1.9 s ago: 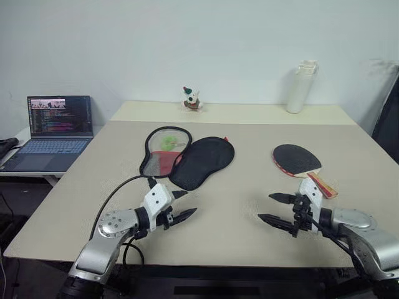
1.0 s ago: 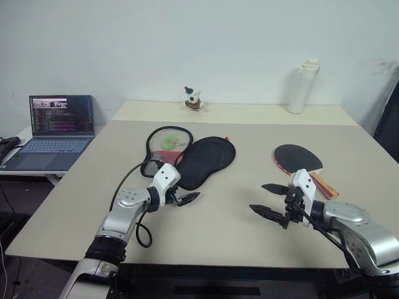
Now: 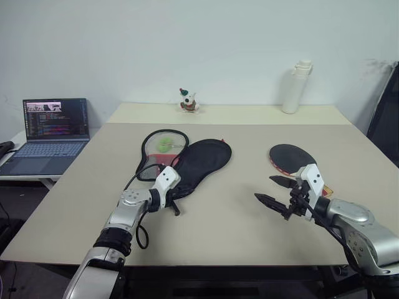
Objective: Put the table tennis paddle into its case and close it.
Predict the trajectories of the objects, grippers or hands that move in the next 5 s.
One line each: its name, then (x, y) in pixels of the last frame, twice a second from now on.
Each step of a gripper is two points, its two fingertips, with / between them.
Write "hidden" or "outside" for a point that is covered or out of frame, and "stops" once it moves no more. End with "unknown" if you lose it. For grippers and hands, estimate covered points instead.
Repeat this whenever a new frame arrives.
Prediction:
black and red paddle case: (183, 162) (213, 172) (214, 171) (214, 171) (214, 171) (212, 170) (227, 177) (232, 180) stops
green plush zipper charm: (165, 145) (190, 149) (190, 151) (190, 151) (190, 151) (187, 151) (199, 157) (202, 159) stops
left gripper: (192, 188)/(195, 191) (237, 198)/(239, 200) (236, 199)/(243, 203) (196, 174)/(207, 185) (178, 165)/(191, 178) (180, 164)/(193, 178) (190, 168)/(202, 184) (195, 170)/(205, 187) stops
right gripper: (269, 177)/(254, 194) (278, 174)/(262, 189) (282, 174)/(264, 187) (276, 178)/(258, 183) (258, 176)/(243, 185) (247, 180)/(243, 185) (267, 189)/(265, 192) (288, 183)/(276, 187) (303, 176)/(287, 181) (312, 174)/(295, 179) (310, 174)/(302, 177)

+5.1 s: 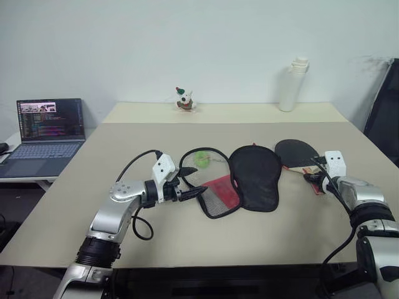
table tennis paddle: (300, 161) (309, 128) (258, 158) (253, 168) (254, 169) (254, 169) (255, 170) stops
left gripper: (198, 169)/(208, 187) (188, 177)/(198, 195) (186, 176)/(197, 194) (189, 176)/(199, 194) (189, 175)/(199, 194) (188, 175)/(198, 194) (188, 175)/(199, 194) (188, 176)/(199, 194) (187, 176)/(196, 194) (179, 180)/(186, 191) (182, 182)/(184, 184)
right gripper: (310, 174)/(304, 176) (315, 146)/(307, 148) (266, 175)/(259, 178) (260, 183)/(252, 186) (262, 179)/(242, 181) (260, 178)/(238, 182) (263, 179)/(242, 184) (266, 180)/(246, 185) (260, 177)/(240, 182) (249, 170)/(231, 181) (254, 177)/(236, 190)

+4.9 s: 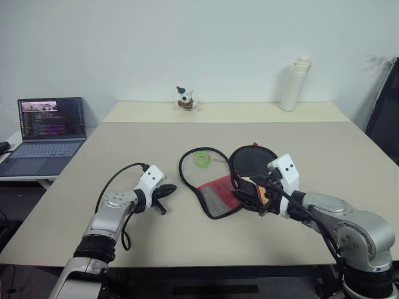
black and red paddle case: (233, 180) (244, 176) (256, 172) (260, 175) (260, 177) (256, 177) (248, 182) (236, 197) (224, 212) (222, 216) (222, 216)
table tennis paddle: (257, 171) (259, 171) (262, 172) (262, 172) (262, 172) (258, 172) (249, 177) (237, 191) (225, 205) (223, 209) (223, 209)
green plush zipper charm: (202, 159) (204, 158) (206, 158) hidden (206, 158) (202, 158) (199, 161) (196, 166) (193, 170) stops
left gripper: (175, 185)/(177, 187) (208, 172)/(210, 174) (240, 160)/(243, 161) (237, 156)/(240, 158) (223, 158)/(225, 160) (204, 167)/(207, 169) (191, 181)/(193, 184) (188, 198)/(189, 201) (185, 215)/(186, 218) (183, 213)/(185, 216) (182, 204)/(184, 207)
right gripper: (249, 178)/(231, 191) (274, 175)/(255, 186) (299, 172)/(279, 182) (295, 174)/(276, 180) (290, 178)/(271, 181) (275, 182)/(265, 184) (258, 190)/(255, 192) (247, 204)/(244, 207) (235, 219)/(232, 222) (233, 226)/(231, 231) (250, 228)/(235, 242)

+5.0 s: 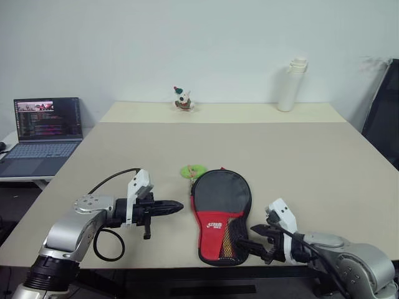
green plush zipper charm: (193, 171) (193, 171) (193, 171) (193, 171) (194, 172) (195, 172) (204, 167) (219, 166) (240, 170) (257, 174) (256, 173)
left gripper: (182, 204)/(184, 207) (183, 191)/(189, 196) (185, 178)/(194, 185) (187, 168)/(197, 176) (191, 169)/(198, 173) (195, 169)/(198, 171) (203, 164)/(206, 166) (219, 163)/(221, 165) (240, 166)/(242, 168) (257, 169)/(259, 173) (236, 158)/(244, 168)
right gripper: (250, 228)/(235, 242) (239, 215)/(223, 228) (228, 201)/(211, 215) (219, 191)/(201, 204) (218, 194)/(201, 206) (218, 198)/(201, 208) (218, 203)/(202, 213) (217, 206)/(201, 216) (216, 207)/(201, 218) (215, 208)/(199, 219) (232, 198)/(215, 210)

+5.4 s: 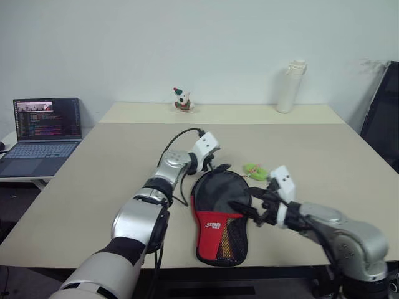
black and red paddle case: (222, 216) (222, 216) (222, 216) (222, 216) (227, 217) (231, 219) (233, 220) (235, 222) (236, 223) (236, 224) (233, 222)
table tennis paddle: (223, 209) (223, 209) (223, 209) (223, 209) (227, 211) (231, 212) (233, 213) (236, 215) (237, 216) (237, 217) (233, 215)
green plush zipper charm: (256, 172) (256, 172) (255, 172) (255, 174) (272, 186) (279, 208) (282, 232) (279, 261) (266, 286) (262, 289) (261, 286)
left gripper: (219, 149)/(231, 165) (220, 172)/(227, 191) (226, 190)/(230, 211) (228, 190)/(233, 211) (232, 191)/(237, 213) (236, 193)/(240, 214) (239, 194)/(242, 216) (242, 196)/(244, 218) (243, 198)/(246, 220) (242, 198)/(245, 221) (216, 192)/(222, 213)
right gripper: (245, 189)/(228, 202) (259, 175)/(245, 185) (261, 165)/(250, 171) (255, 172)/(253, 176) (274, 184)/(275, 191) (281, 204)/(281, 209) (285, 226)/(284, 229) (280, 253)/(278, 257) (275, 280)/(272, 288) (274, 269)/(268, 285) (273, 211)/(264, 226)

